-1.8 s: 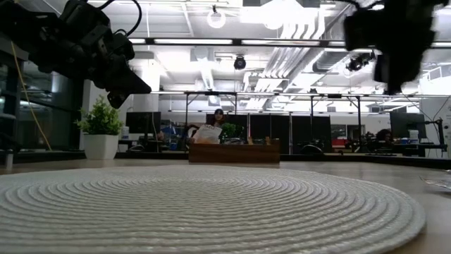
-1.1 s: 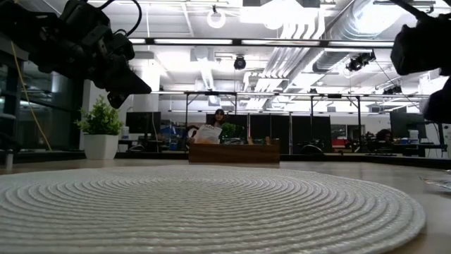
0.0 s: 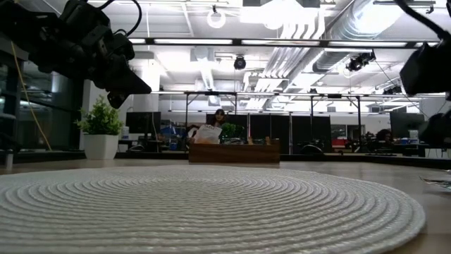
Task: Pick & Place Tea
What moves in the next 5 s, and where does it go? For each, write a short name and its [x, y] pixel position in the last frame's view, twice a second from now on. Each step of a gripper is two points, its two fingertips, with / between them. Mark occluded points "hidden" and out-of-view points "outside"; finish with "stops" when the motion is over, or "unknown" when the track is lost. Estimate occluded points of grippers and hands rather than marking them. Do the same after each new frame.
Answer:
orange tea packet: [446, 184] [446, 184] [446, 183] [446, 183] [439, 175] [407, 151] [347, 102] [292, 73] [268, 71] [258, 93] [254, 112]
robot's right gripper: outside outside outside outside outside [421, 120]/[421, 120] [359, 76]/[359, 76] [307, 54]/[307, 54] [279, 58]/[279, 58] [262, 73]/[262, 73] [265, 107]/[265, 107]

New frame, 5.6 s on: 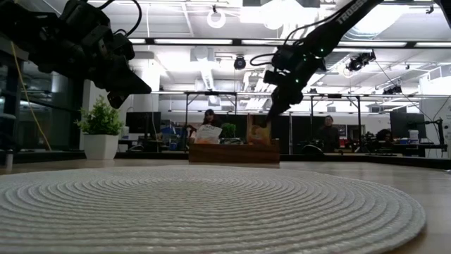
orange tea packet: [259, 130] [260, 134] [261, 138] [261, 142] [261, 148] stops
robot's right gripper: [266, 121]/[266, 121] [271, 127]/[271, 127] [268, 126]/[268, 126] [268, 126]/[268, 126] [279, 116]/[279, 116] [309, 91]/[309, 93] [350, 56]/[350, 62] [392, 22]/[389, 33] outside outside outside

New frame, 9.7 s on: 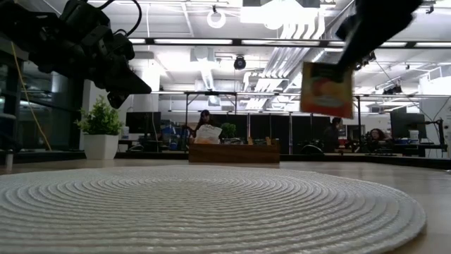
orange tea packet: [327, 90] [272, 97] [254, 90] [251, 95] [252, 110] [257, 119] [262, 129] [262, 138] [261, 147] stops
robot's right gripper: [339, 67]/[339, 67] [285, 82]/[285, 82] [266, 81]/[266, 81] [262, 88]/[262, 88] [255, 103]/[255, 103] [265, 113]/[265, 113] [268, 125]/[268, 125] [263, 125]/[263, 125] [265, 127]/[265, 126] [269, 120]/[269, 119] [311, 91]/[309, 95]

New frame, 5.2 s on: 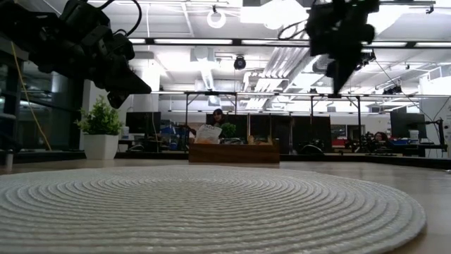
robot's right gripper: [337, 89]/[334, 95] [436, 96]/[430, 109] outside outside outside outside outside outside outside outside outside

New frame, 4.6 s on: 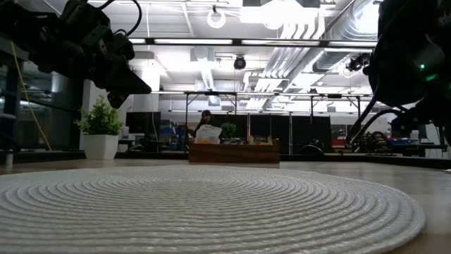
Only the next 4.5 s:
black tea packet: [450, 171] [450, 171] [450, 171] [450, 171] [448, 171] [437, 167] [395, 147] [333, 117] [281, 96] [251, 96]
robot's right gripper: outside outside outside outside outside outside [394, 132]/[394, 132] [339, 99]/[339, 99] [282, 78]/[282, 78] [256, 76]/[256, 76]

